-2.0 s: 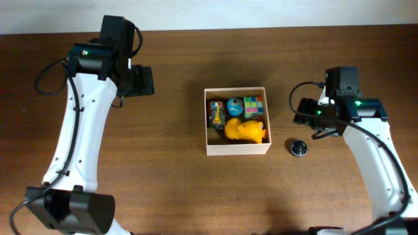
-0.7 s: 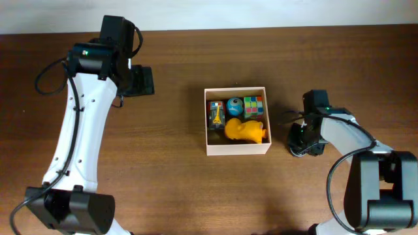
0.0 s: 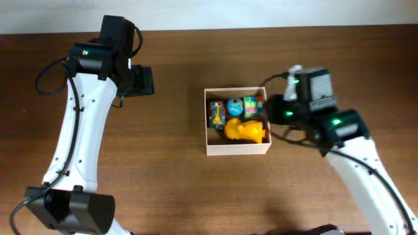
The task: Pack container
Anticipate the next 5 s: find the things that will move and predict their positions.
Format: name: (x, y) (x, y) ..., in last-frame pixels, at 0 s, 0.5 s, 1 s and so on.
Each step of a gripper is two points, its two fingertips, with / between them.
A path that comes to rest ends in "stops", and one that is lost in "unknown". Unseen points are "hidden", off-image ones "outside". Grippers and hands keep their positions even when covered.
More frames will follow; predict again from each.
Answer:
robot's right gripper: (267, 103)/(279, 105) (232, 106)/(250, 105) (234, 100)/(264, 96) (269, 92)/(309, 85) (350, 118)/(400, 127) (327, 146)/(366, 157) (314, 161)/(348, 171) (308, 164)/(341, 174) (304, 168)/(336, 177) stops

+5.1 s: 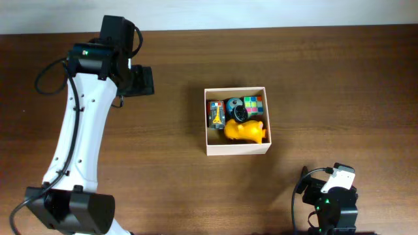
robot's left gripper: (108, 92)/(145, 88) (108, 92)/(145, 88) (108, 92)/(145, 88) (108, 92)/(145, 88) (107, 95)/(143, 91) (82, 74)/(126, 70) (67, 132)/(110, 125) (74, 158)/(114, 150) (86, 166)/(124, 160) (95, 166)/(130, 162) (97, 167)/(132, 163)

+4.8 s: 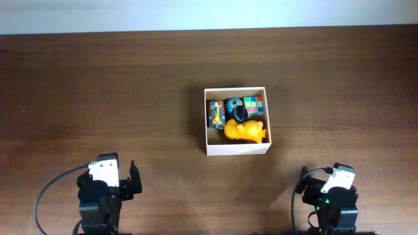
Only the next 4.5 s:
robot's left gripper: (97, 168)/(132, 163) (95, 163)/(131, 159) (101, 166)/(135, 163) (109, 161)/(144, 162) (112, 164)/(147, 167) (116, 166)/(150, 169) stops

